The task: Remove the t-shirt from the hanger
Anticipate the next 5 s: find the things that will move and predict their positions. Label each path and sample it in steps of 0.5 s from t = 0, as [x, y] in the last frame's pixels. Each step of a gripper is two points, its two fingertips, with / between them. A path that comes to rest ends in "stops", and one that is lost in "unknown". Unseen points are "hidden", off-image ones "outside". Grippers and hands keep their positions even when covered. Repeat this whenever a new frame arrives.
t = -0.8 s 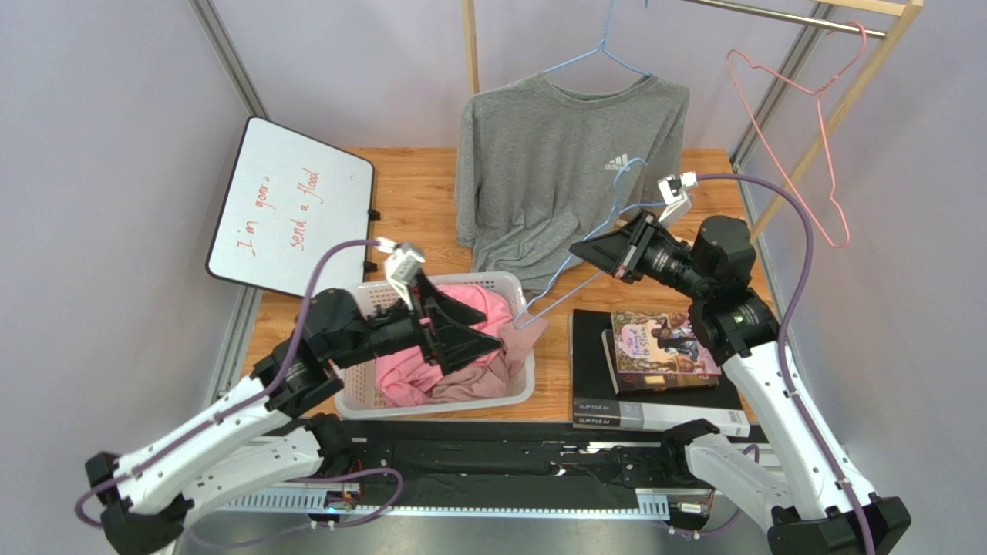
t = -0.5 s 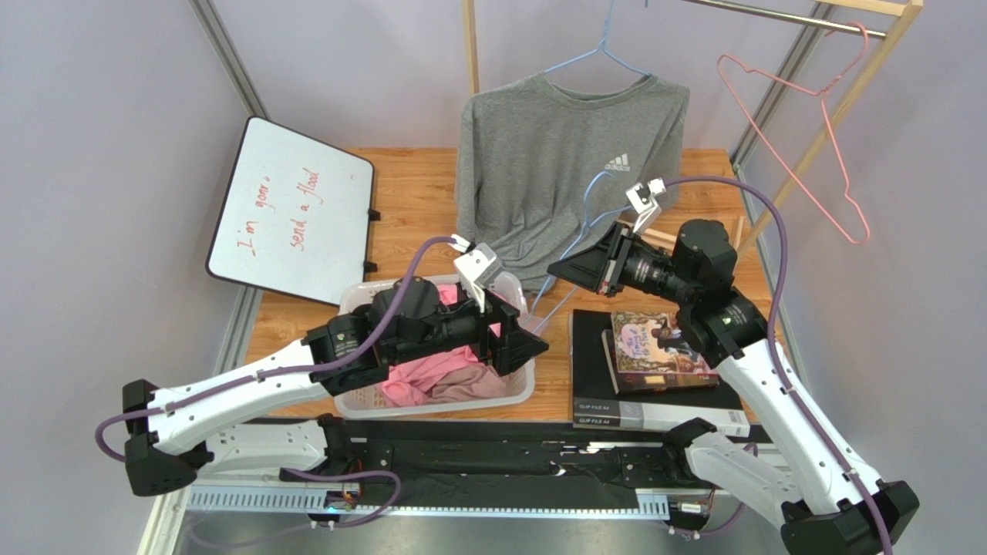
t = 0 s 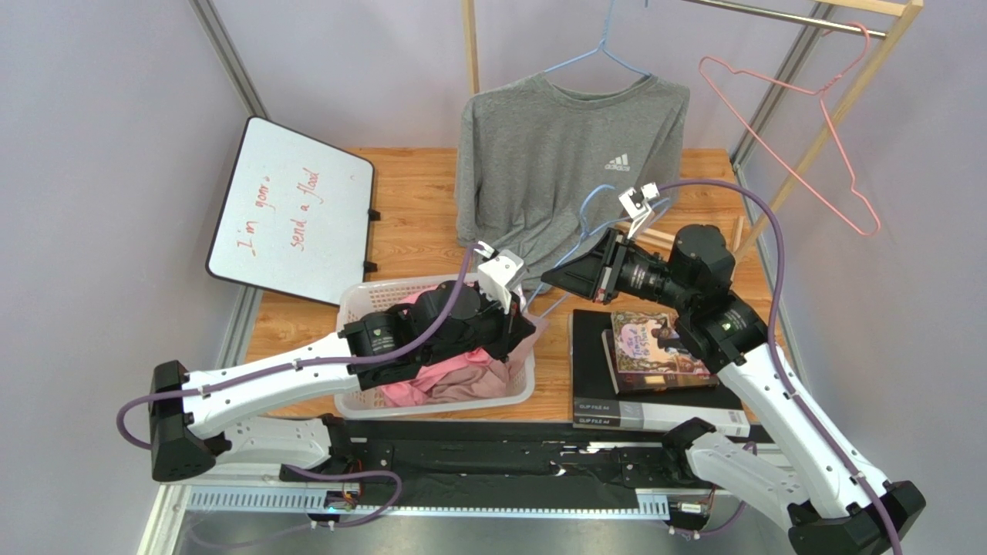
blue wire hanger: [586, 251] [580, 233] [574, 222] [560, 218] [611, 199] [658, 168] [670, 121] [669, 105] [672, 102] [677, 99] [691, 95]
robot's left gripper: [533, 327]/[533, 327] [532, 316]/[532, 316] [538, 314]/[538, 314] [523, 314]/[540, 320] [468, 322]/[487, 331] [454, 340]/[473, 349] stops
robot's right gripper: [543, 276]/[543, 276] [528, 288]/[543, 285] [517, 283]/[529, 282] [518, 284]/[518, 284] [574, 258]/[574, 258] [621, 210]/[621, 210] [640, 149]/[640, 149] [638, 138]/[638, 138] [642, 137]/[642, 137] [649, 128]/[649, 128] [658, 128]/[658, 128]

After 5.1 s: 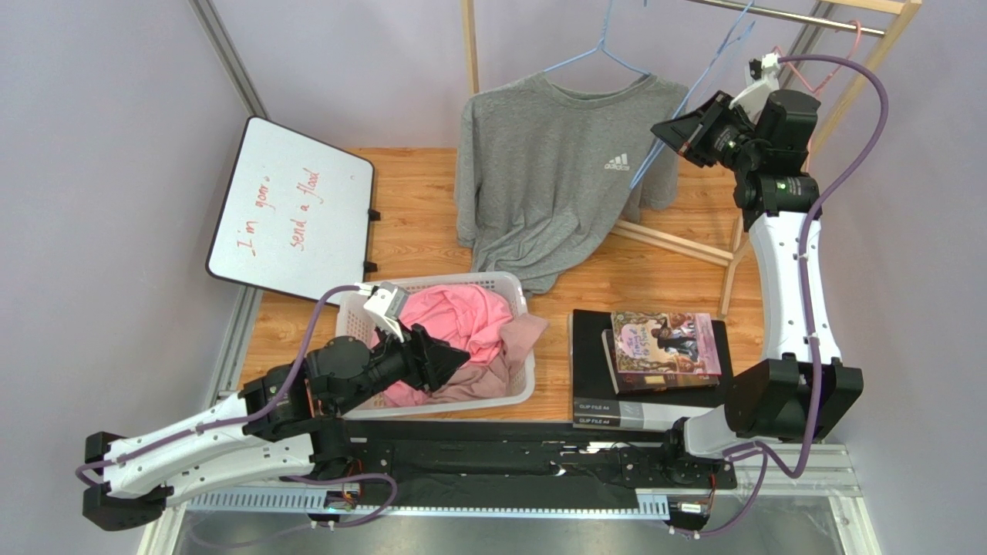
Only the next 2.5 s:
blue wire hanger: [694, 94] [728, 91] [699, 103] [713, 111] [714, 98] [729, 109]
robot's left gripper: [450, 344]/[469, 353] [449, 344]/[468, 352] [454, 347]/[472, 356] [457, 355]/[475, 363] [469, 391]/[475, 407] [472, 392]/[474, 412]
robot's right gripper: [658, 128]/[658, 128] [646, 139]/[670, 155] [634, 187]/[687, 195] [540, 319]/[575, 306] [563, 364]/[584, 356] [560, 362]/[582, 359]

